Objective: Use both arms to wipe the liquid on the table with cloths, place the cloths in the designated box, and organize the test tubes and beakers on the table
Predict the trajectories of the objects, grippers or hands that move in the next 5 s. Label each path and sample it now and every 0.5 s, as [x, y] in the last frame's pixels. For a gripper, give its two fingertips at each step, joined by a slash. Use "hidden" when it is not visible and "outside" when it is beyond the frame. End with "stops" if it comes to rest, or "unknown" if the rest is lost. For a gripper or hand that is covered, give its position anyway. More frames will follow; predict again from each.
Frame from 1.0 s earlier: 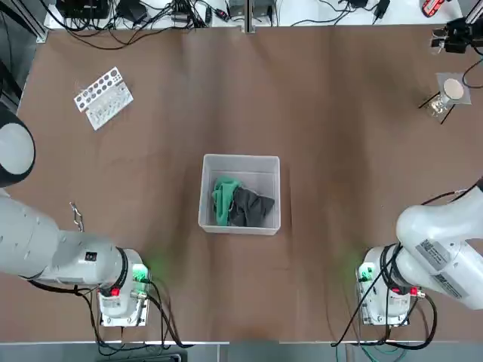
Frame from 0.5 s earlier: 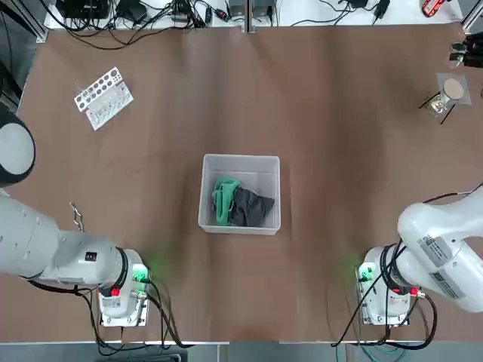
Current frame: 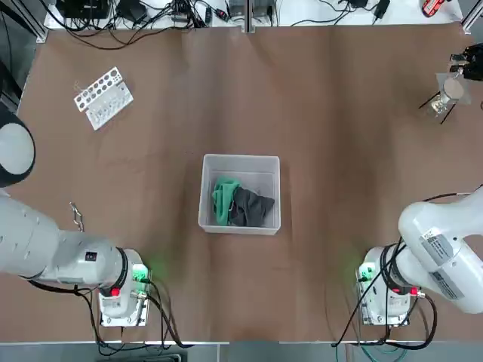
small clear glass beaker: [456, 67] [457, 75] [460, 82] stops
right gripper: [451, 57]/[450, 69] [453, 65]/[451, 77] [456, 72]/[454, 84] [456, 74]/[454, 86] [456, 75]/[454, 88] [456, 76]/[454, 89] outside outside outside outside outside

